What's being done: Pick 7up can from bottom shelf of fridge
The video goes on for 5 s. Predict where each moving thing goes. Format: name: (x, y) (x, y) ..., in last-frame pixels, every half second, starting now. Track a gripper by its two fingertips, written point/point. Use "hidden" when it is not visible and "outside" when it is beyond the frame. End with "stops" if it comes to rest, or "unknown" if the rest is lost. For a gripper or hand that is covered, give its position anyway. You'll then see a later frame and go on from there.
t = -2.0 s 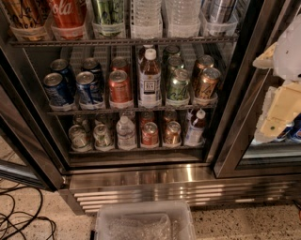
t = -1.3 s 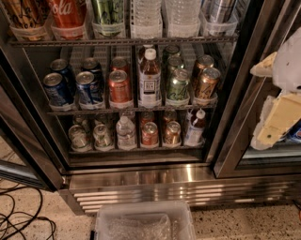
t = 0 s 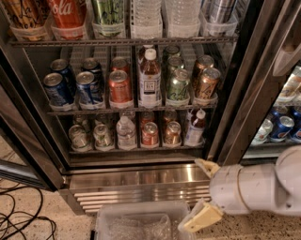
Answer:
robot gripper: (196, 161)/(180, 228) (177, 179)/(155, 238) (167, 178)/(142, 238) (168, 174)/(140, 232) (168, 169)/(137, 224) (165, 151)/(131, 205) (141, 131)/(106, 187) (127, 140)/(89, 192) (127, 151)/(89, 199) (131, 156)/(87, 191) (128, 158)/(87, 188)

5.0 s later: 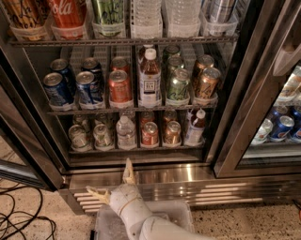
robot gripper: (128, 158)/(87, 188) (124, 158)/(84, 187) (119, 158)/(81, 186) (115, 154)/(75, 182) (108, 149)/(74, 171) (104, 147)/(73, 166) (103, 145)/(72, 162) (105, 144)/(73, 160) (112, 145)/(79, 157) (114, 144)/(79, 156) (119, 145)/(74, 160)

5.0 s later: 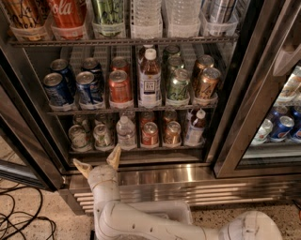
robot gripper: (119, 145)/(74, 160) (115, 144)/(76, 156) (112, 143)/(79, 152) (111, 142)/(81, 148) (113, 140)/(84, 143) (115, 138)/(87, 141) (114, 135)/(86, 138) (115, 133)/(88, 135) (116, 131)/(88, 134) stops

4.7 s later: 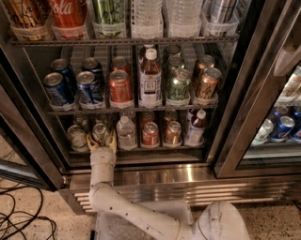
7up can: (102, 135) (104, 135) (106, 135) (111, 135) (122, 137) (130, 138) (134, 137) (137, 136) (143, 133) (151, 131) (159, 129)
7up can: (103, 124) (103, 125) (104, 127) (104, 129) (103, 134) (102, 137) stops
robot gripper: (114, 130)/(88, 133) (116, 129)/(91, 133) (118, 129)/(94, 133) (123, 129)/(99, 135) (133, 131)/(108, 139) (141, 131)/(116, 142) (143, 129)/(119, 144) (147, 127)/(122, 145) (152, 122)/(127, 146) (158, 116)/(133, 146) (165, 110)/(139, 146)

